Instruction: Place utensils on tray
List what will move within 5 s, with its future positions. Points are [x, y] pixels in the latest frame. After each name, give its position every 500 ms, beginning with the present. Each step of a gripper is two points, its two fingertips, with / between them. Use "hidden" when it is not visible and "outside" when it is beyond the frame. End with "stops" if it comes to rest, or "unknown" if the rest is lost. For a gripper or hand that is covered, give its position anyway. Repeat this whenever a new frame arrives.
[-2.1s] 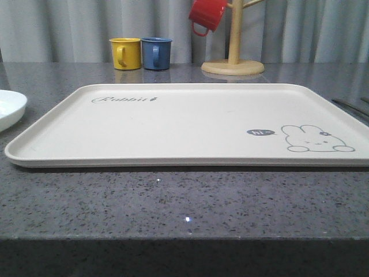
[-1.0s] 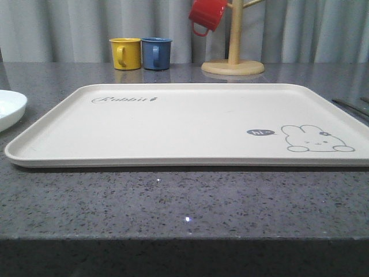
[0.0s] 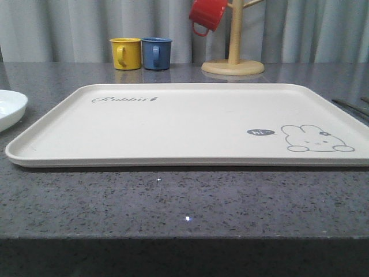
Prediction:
white plate: [9, 109] [9, 109] [9, 109] [9, 109] [9, 109] [8, 109] [7, 93] [21, 23] [117, 67] [136, 100] [132, 109]
robot's left gripper: outside outside outside outside outside outside outside [31, 12]/[32, 13] [171, 53]/[171, 54] [180, 97]/[181, 97] [173, 102]/[184, 109]

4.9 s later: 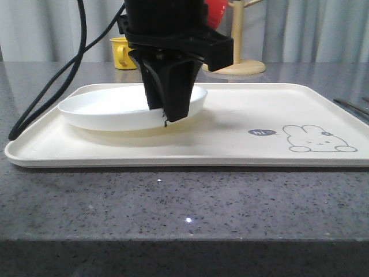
robot's left gripper: [176, 104]/[180, 106] [175, 53]/[197, 64] [62, 22]/[63, 23] outside outside outside outside outside outside stops

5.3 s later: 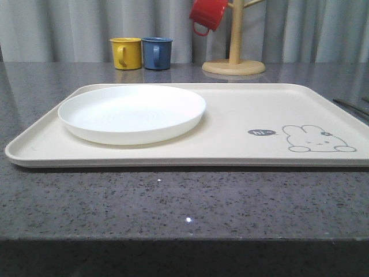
metal fork: [355, 109] [355, 109] [355, 109] [355, 109] [355, 109] [356, 109] [355, 80] [307, 69] [252, 99] [236, 120] [232, 124]
robot's right gripper: outside outside outside outside [363, 96]/outside [367, 117]/outside outside [304, 41]/[310, 41] [240, 87]/[246, 87] [231, 112]/[237, 113] [229, 86]/[258, 87]

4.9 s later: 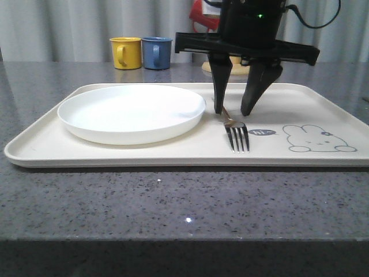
metal chopsticks: [366, 100] [366, 100] [366, 100] [366, 100] [363, 64] [350, 41] [286, 100] [280, 120] [280, 124] stops
robot's right gripper: [223, 105]/[248, 107] [261, 43]/[290, 44] outside outside outside outside [284, 100]/[296, 101] [277, 116]/[289, 116] [264, 87]/[295, 88] outside outside

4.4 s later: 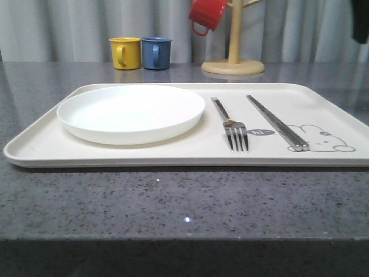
metal spoon: hidden hidden hidden hidden hidden [332, 104] [333, 119] [334, 120] [334, 123] stops
robot's right gripper: [364, 37]/outside outside outside outside outside [315, 97]/[321, 97] [318, 107]/[324, 107] [314, 107]/[330, 107] [305, 35]/[322, 36] outside outside

